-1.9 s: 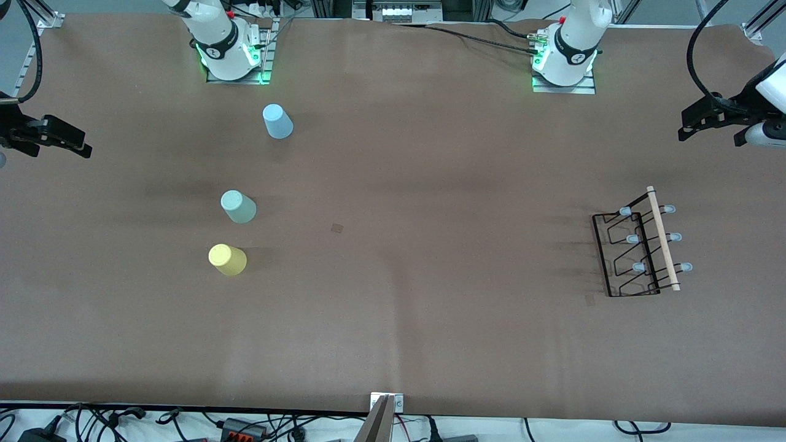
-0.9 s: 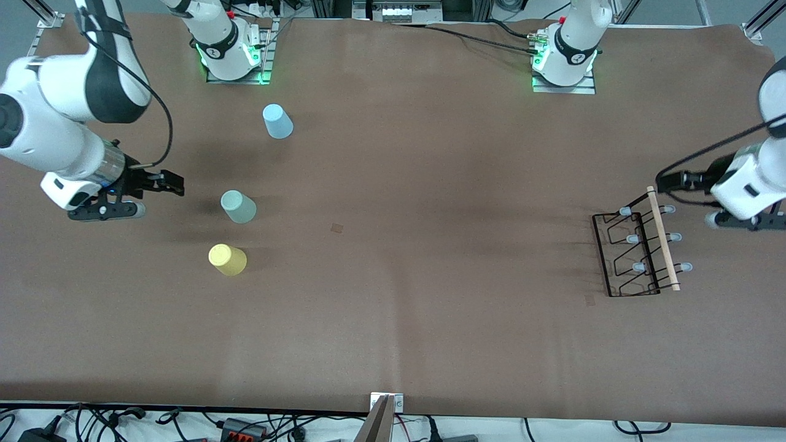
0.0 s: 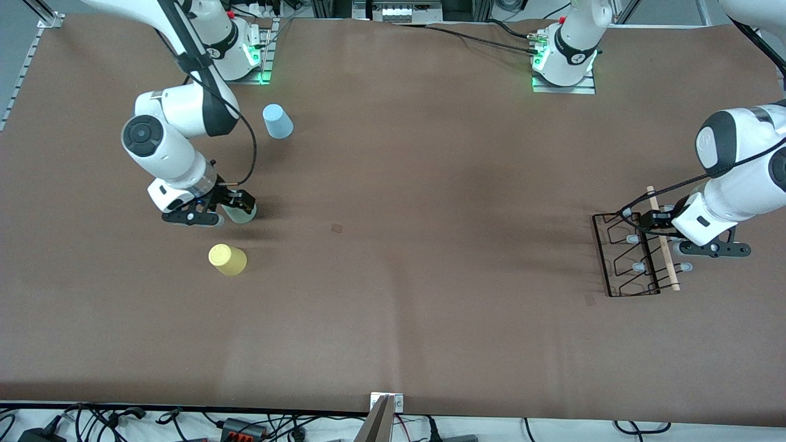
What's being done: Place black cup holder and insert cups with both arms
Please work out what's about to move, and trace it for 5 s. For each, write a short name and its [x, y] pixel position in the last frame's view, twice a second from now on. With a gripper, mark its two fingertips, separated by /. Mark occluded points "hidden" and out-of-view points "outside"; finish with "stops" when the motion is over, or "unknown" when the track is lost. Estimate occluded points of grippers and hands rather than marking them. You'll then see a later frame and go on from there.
black wire cup holder with wooden handle: [639, 247] [638, 247] [637, 247] [616, 247] [547, 235] [487, 225] [428, 214] [409, 211] stops
pale green cup: [238, 206] [238, 206] [238, 206] [238, 206] [236, 206] [230, 204] [224, 203] [258, 180] [310, 147] [350, 157] [379, 171]
robot's left gripper: [645, 228]/[677, 229] [652, 230]/[663, 230] [657, 229]/[663, 229] [642, 228]/[649, 228] [534, 205]/[541, 206] [427, 186]/[433, 187] [406, 192]/[412, 192] [410, 201]/[437, 201] [508, 201]/[551, 204] [601, 207]/[646, 214] [686, 215]/[737, 226]
robot's right gripper: [215, 209]/[248, 211] [218, 206]/[250, 209] [216, 203]/[247, 207] [217, 200]/[247, 204] [222, 202]/[244, 204] [221, 203]/[242, 205] [210, 199]/[233, 200] [204, 180]/[229, 181] [287, 136]/[312, 143] [357, 141]/[380, 148] [367, 155]/[390, 162]

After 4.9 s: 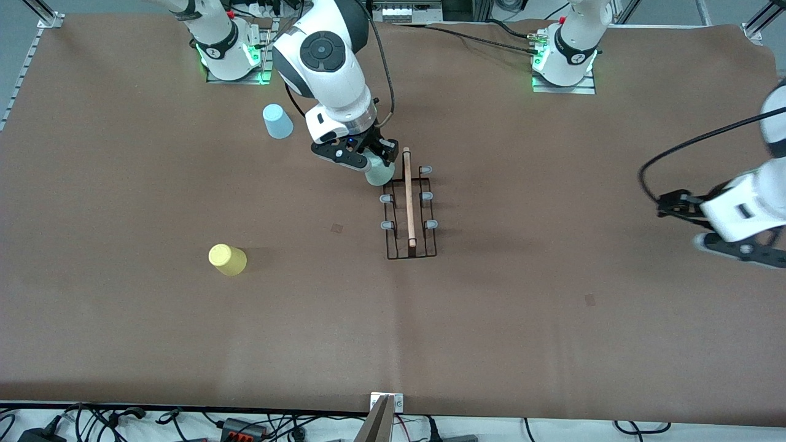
yellow cup: [227, 259] [227, 259] [227, 259] [227, 259] [227, 259] [227, 259] [227, 259] [227, 263] [257, 251] [306, 231] [342, 224]
robot's left gripper: [665, 213]/[713, 224] [706, 213]/[761, 223] [728, 161]/[783, 165] [702, 148]/[755, 150] stops
robot's right gripper: [365, 156]/[388, 163] [369, 154]/[398, 163] [308, 174]/[344, 182] [192, 221]/[230, 220] [198, 248]/[233, 245] [200, 253]/[234, 250] [204, 257]/[238, 254] [211, 259]/[235, 257] [219, 250]/[244, 250] [296, 218]/[321, 223] [350, 207]/[374, 215]

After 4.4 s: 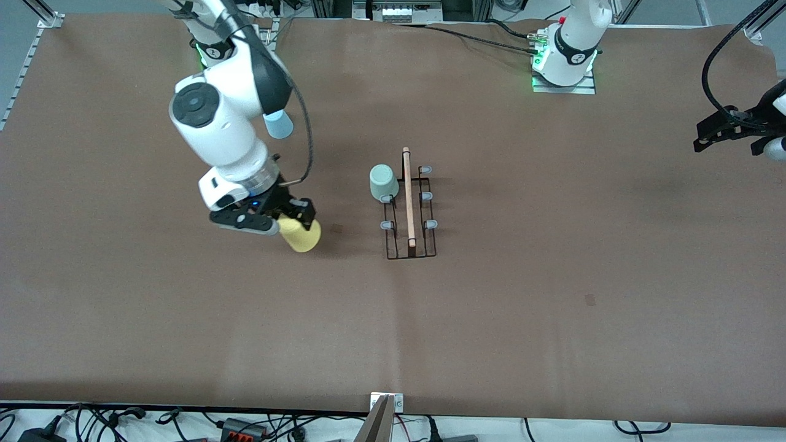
yellow cup: [298, 232] [334, 226] [370, 219] [388, 225] stops
robot's right gripper: [283, 223]/[308, 227] [340, 209]/[364, 216] [365, 204]/[389, 213] [371, 205]/[395, 213] [351, 212]/[385, 224] [178, 201]/[221, 209] [39, 161]/[86, 169] [49, 155]/[98, 161] [32, 148]/[83, 153] [19, 151]/[71, 153] [20, 147]/[72, 149]

